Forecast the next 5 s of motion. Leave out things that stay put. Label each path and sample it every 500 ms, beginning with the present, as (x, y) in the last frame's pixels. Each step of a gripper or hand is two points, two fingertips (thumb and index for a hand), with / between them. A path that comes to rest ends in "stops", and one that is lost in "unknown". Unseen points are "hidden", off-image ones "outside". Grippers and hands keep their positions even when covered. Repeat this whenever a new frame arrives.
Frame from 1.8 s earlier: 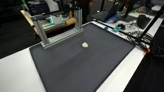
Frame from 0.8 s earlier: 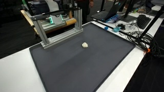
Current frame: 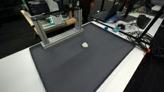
human hand: (91, 7)/(92, 8) (93, 8)/(94, 8) (90, 6)/(91, 7) (88, 6)/(89, 7) (89, 6)/(90, 7) (89, 6)/(90, 7) (89, 5)/(90, 6) (89, 4)/(91, 5) (89, 6)/(91, 7) stops
gripper: (70, 3)/(76, 3) outside outside outside outside/(75, 1) (66, 2)/(74, 3) (66, 2)/(74, 3) (65, 3)/(74, 3) (64, 5)/(73, 3) (64, 3)/(73, 1) (66, 3)/(75, 2)

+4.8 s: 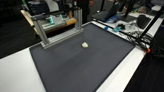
gripper: (65, 3)/(74, 2) (66, 4)/(75, 3) (65, 7)/(73, 6) (67, 8)/(72, 7) (66, 7)/(72, 6) (66, 5)/(71, 4) (66, 5)/(71, 5) (65, 5)/(72, 4) (66, 6)/(72, 5) stops

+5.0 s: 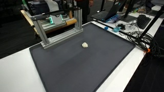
wooden dough roller: (71, 19) (71, 19) (71, 19) (71, 19) (76, 14) (83, 14) (84, 18) (86, 27) (83, 34) (83, 36) (84, 38)
human hand: (90, 6)/(91, 7) (90, 6)/(91, 7) (90, 6)/(91, 7) (89, 6)/(90, 7) (90, 6)/(92, 7) (95, 8)/(96, 9) (100, 9)/(101, 10) (98, 9)/(99, 11) (97, 9)/(98, 11) (97, 9)/(98, 11) outside
gripper: (67, 6)/(73, 6) (67, 6)/(72, 6) (67, 7)/(72, 6) (67, 7)/(71, 6) outside outside outside (86, 11)/(91, 11) (82, 19)/(88, 19) (83, 23)/(88, 22) (85, 25)/(89, 25)

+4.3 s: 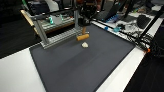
wooden dough roller: (83, 35) (84, 37) (84, 39) (85, 41) (84, 42) (84, 43) (88, 44) (91, 46) (89, 44) (86, 40) (87, 41)
gripper: (83, 22)/(88, 21) (84, 24)/(89, 23) (85, 28)/(90, 28) (85, 31)/(90, 30) (84, 32)/(89, 31) (85, 32)/(89, 32) (86, 33)/(90, 32) (89, 36)/(94, 35) (90, 27)/(95, 26) (85, 30)/(90, 29) (87, 30)/(91, 29)

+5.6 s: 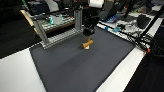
wooden dough roller: (87, 43) (87, 45) (84, 44) (80, 42) (78, 39) (80, 30) (84, 26) (87, 28) (87, 26) (87, 28) (83, 28)
gripper: (88, 32)/(92, 30) (87, 34)/(91, 33) (84, 34)/(89, 33) (82, 33)/(86, 32) (80, 32)/(84, 31) (83, 18)/(86, 17) (88, 14)/(89, 12) (92, 17)/(92, 15) (95, 13)/(93, 11) (96, 14)/(93, 12) (91, 15)/(87, 12)

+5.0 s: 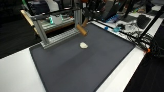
wooden dough roller: (83, 28) (84, 30) (84, 31) (85, 36) (86, 39) (84, 42) (83, 42) (86, 41) (87, 40) (86, 41) (85, 41)
gripper: (91, 15)/(87, 12) (88, 19)/(85, 16) (87, 20)/(84, 17) (88, 25)/(86, 22) (87, 28)/(85, 25) (88, 31)/(86, 28) (87, 32)/(84, 29) (90, 31)/(87, 28) (90, 30)/(87, 27) (89, 30)/(86, 27) (87, 32)/(85, 29)

